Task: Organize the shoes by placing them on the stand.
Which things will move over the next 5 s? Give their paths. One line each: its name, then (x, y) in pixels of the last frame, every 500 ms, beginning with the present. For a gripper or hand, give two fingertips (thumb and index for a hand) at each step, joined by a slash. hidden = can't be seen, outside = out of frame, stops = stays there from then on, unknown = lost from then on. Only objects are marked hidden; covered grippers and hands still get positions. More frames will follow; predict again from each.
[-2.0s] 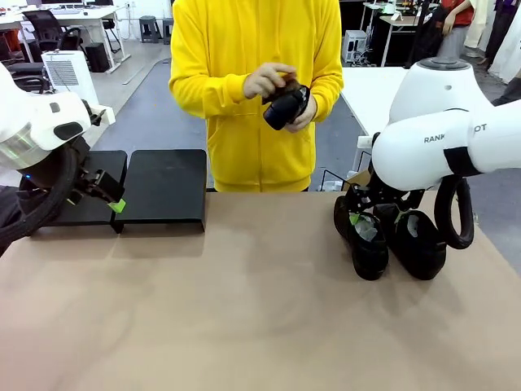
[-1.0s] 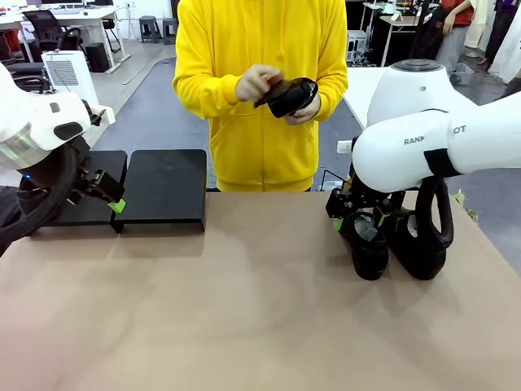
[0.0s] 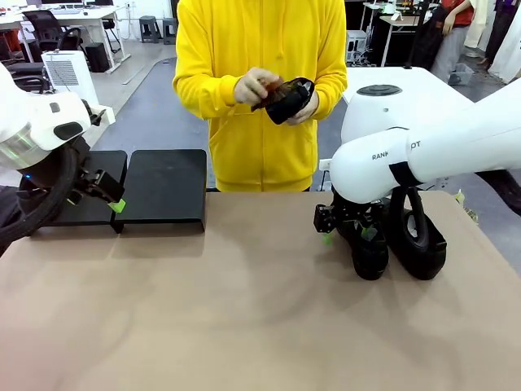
black leather shoe with strap: (361, 237) (360, 236) (363, 235) (364, 238) (363, 243) (332, 263) (282, 292) (271, 307) stops
black leather shoe: (290, 100) (287, 96) (285, 105) (285, 119) (287, 128) (288, 131) (289, 131) (288, 130) (287, 119) (296, 108) (309, 102)
reddish-brown shoe brush: (268, 93) (269, 88) (263, 97) (261, 110) (267, 119) (271, 121) (274, 117) (267, 120) (272, 104) (278, 102) (296, 90)
hand on the left: (279, 78)/(267, 95) (279, 76)/(268, 92) (272, 87)/(268, 103) (269, 101)/(272, 116) (273, 112)/(278, 124) (277, 113)/(284, 123) (282, 108)/(290, 117) (275, 110)/(280, 121) (275, 94)/(279, 109) (279, 92)/(276, 108) (296, 82)/(291, 102)
hand on the right: (313, 93)/(288, 121) (302, 103)/(288, 118) (299, 102)/(297, 120) (301, 100)/(301, 124) (302, 103)/(298, 125) (301, 105)/(300, 126) (299, 107)/(306, 127) (297, 108)/(306, 127) (304, 100)/(315, 120) (311, 93)/(311, 123) (328, 95)/(313, 124)
robot's right gripper: (358, 237)/(326, 240) (351, 246)/(336, 247) (353, 248)/(351, 248) (351, 245)/(349, 245) (356, 251)/(354, 251) (306, 290)/(304, 290) (265, 309)/(262, 309) (258, 312)/(237, 312) (273, 304)/(230, 304) stops

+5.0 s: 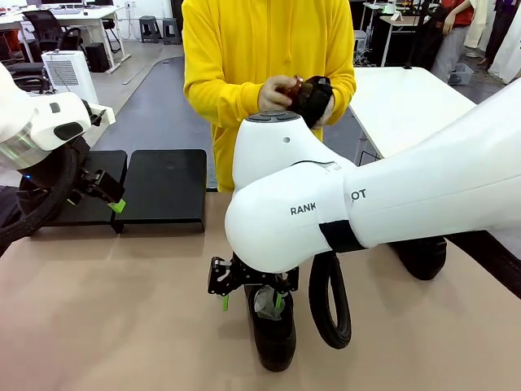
black leather shoe with strap: (270, 309) (270, 309) (270, 309) (270, 309) (270, 309) (270, 309) (270, 309) (270, 309) (271, 309) (268, 300) (233, 259)
black leather shoe: (309, 102) (311, 98) (321, 101) (326, 99) (326, 100) (331, 102) (339, 114) (341, 112) (342, 113) (332, 109) (341, 113)
reddish-brown shoe brush: (296, 90) (296, 84) (299, 80) (300, 81) (292, 86) (303, 88) (304, 105) (302, 104) (296, 105) (307, 92) (303, 106)
hand on the left: (296, 82)/(291, 102) (308, 65)/(300, 85) (315, 59)/(306, 78) (315, 59)/(306, 78) (307, 67)/(297, 85) (323, 68)/(312, 84) (322, 90)/(313, 103) (319, 90)/(310, 104) (313, 89)/(303, 104) (324, 71)/(314, 89) (323, 92)/(313, 104)
hand on the right: (328, 95)/(313, 124) (332, 97)/(309, 123) (338, 104)/(296, 107) (342, 103)/(298, 100) (344, 91)/(309, 113) (346, 86)/(322, 128) (356, 88)/(337, 136) (353, 90)/(334, 134) (352, 96)/(327, 133) (347, 91)/(316, 128) (350, 89)/(336, 136)
robot's left gripper: (120, 208)/(81, 199) (164, 233)/(123, 223) (226, 289)/(178, 288) (239, 305)/(189, 303) (294, 336)/(242, 337) (277, 313)/(228, 318) (268, 310)/(222, 324) (266, 318)/(225, 330) (267, 327)/(249, 331) (262, 331)/(260, 331) (207, 277)/(205, 276)
robot's right gripper: (275, 303)/(227, 303) (359, 273)/(309, 260) (394, 300)/(345, 279) (393, 294)/(343, 274) stops

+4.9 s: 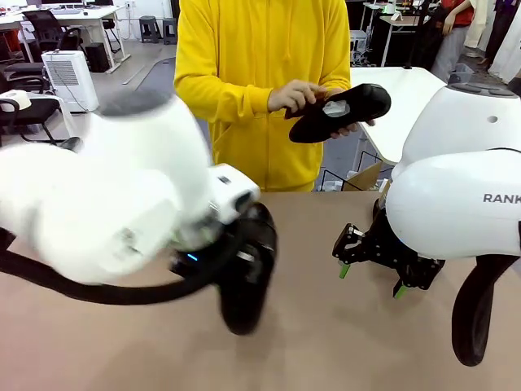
black leather shoe with strap: (247, 267) (179, 228) (150, 208) (111, 187) (94, 178) stops
black leather shoe: (339, 112) (348, 115) (360, 110) (353, 100) (347, 94) (335, 103) (327, 113) (320, 117) (320, 109) (327, 98) (318, 107)
reddish-brown shoe brush: (304, 104) (299, 113) (296, 112) (310, 97) (313, 92) (303, 92) (296, 100) (309, 97) (310, 97) (291, 99) (249, 107)
hand on the left: (325, 90)/(314, 102) (317, 100)/(308, 112) (314, 95)/(304, 110) (323, 88)/(315, 105) (325, 90)/(317, 107) (317, 80)/(309, 97) (313, 83)/(303, 98) (329, 81)/(317, 95) (323, 83)/(318, 98) (296, 86)/(300, 100) (251, 94)/(254, 110)
hand on the right: (348, 89)/(334, 136) (358, 92)/(343, 137) (367, 92)/(355, 132) (353, 99)/(331, 128) (346, 101)/(320, 127) (343, 95)/(314, 126) (342, 95)/(316, 135) (337, 98)/(315, 136) (334, 103)/(308, 131) (337, 108)/(306, 112) (330, 95)/(303, 122)
robot's left gripper: (233, 292)/(231, 292) (128, 229)/(126, 229) (130, 234)/(128, 234) (79, 196)/(77, 196) (70, 191)/(68, 191) (72, 187)/(70, 187) (79, 187)/(74, 187) (80, 175)/(52, 174) (82, 163)/(38, 163) (85, 168)/(42, 167) (96, 162)/(53, 163)

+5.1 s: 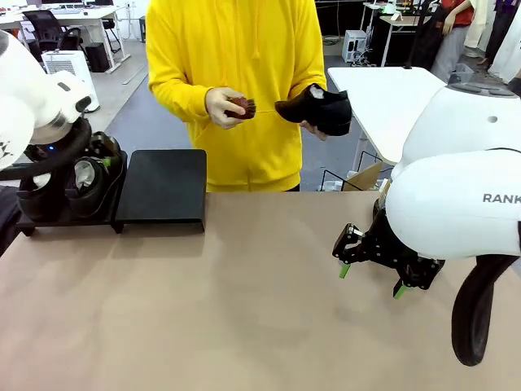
black leather shoe: (316, 109) (307, 121) (363, 143) (428, 197) (454, 231) (458, 238) stops
reddish-brown shoe brush: (240, 108) (238, 120) (253, 130) (268, 135) (271, 136) (269, 137) (249, 137) (236, 139) (231, 140) (245, 141) (246, 142)
hand on the left: (243, 95)/(244, 112) (241, 108)/(244, 127) (257, 119)/(259, 138) (272, 124)/(272, 144) (276, 126)/(274, 146) (274, 126)/(273, 147) (253, 127)/(253, 147) (239, 129)/(242, 148) (233, 130)/(234, 151) (244, 133)/(247, 154) (244, 135)/(246, 156)
hand on the right: (328, 93)/(302, 124) (317, 102)/(300, 122) (372, 127)/(362, 139) outside outside outside (369, 170)/(381, 169) (302, 178)/(307, 185) (304, 182)/(309, 189) (310, 184)/(314, 192) (313, 186)/(316, 193)
robot's left gripper: (107, 163)/(65, 164) (98, 204)/(52, 209) (86, 198)/(41, 207) (83, 199)/(37, 208) stops
robot's right gripper: (393, 295)/(344, 274) (393, 295)/(344, 274) (402, 285)/(353, 268) (414, 222)/(368, 217) (417, 267)/(364, 261) (427, 278)/(373, 272) (427, 277)/(372, 271) (454, 262)/(398, 258) (444, 218)/(402, 227) (442, 217)/(401, 226) (449, 222)/(413, 231)

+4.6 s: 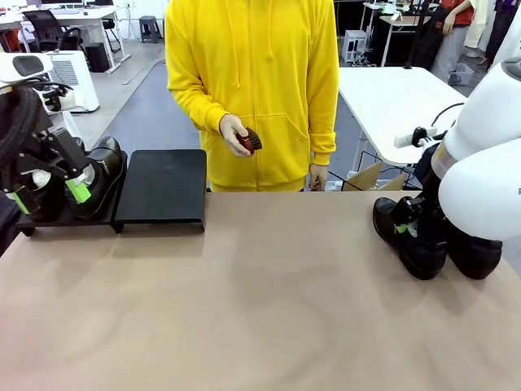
black leather shoe: (409, 239) (409, 239) (409, 239) (409, 239) (409, 239) (410, 239) (410, 240) (416, 241) (413, 235) (406, 239) (378, 247)
robot's right gripper: (439, 216)/(400, 227) (449, 222)/(414, 230) (443, 222)/(411, 227) (445, 227)/(413, 231) (435, 237)/(407, 240) (428, 238)/(415, 239) (426, 240)/(424, 240) (433, 242)/(431, 242) (425, 232)/(422, 232) (428, 239)/(425, 239) (399, 242)/(395, 242)

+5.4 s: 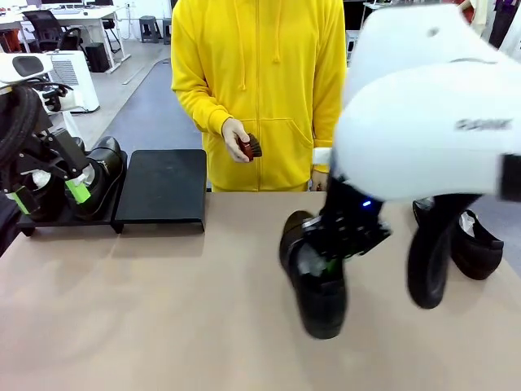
black leather shoe: (313, 273) (266, 292) (255, 302) stops
robot's left gripper: (83, 200)/(37, 209) (83, 200)/(37, 209) (83, 200)/(37, 209) (83, 200)/(37, 209) (83, 200)/(37, 209) (83, 200)/(37, 209) (83, 200)/(37, 209) (136, 233)/(89, 241) (202, 250)/(149, 255) (249, 245)/(195, 252) (309, 262)/(260, 270)
robot's right gripper: (328, 272)/(325, 272) (283, 292)/(280, 292) (274, 301)/(267, 301) (295, 297)/(265, 296) (304, 296)/(259, 295) (304, 296)/(259, 295) (322, 282)/(276, 283) (408, 273)/(361, 258) (413, 288)/(368, 266) stops

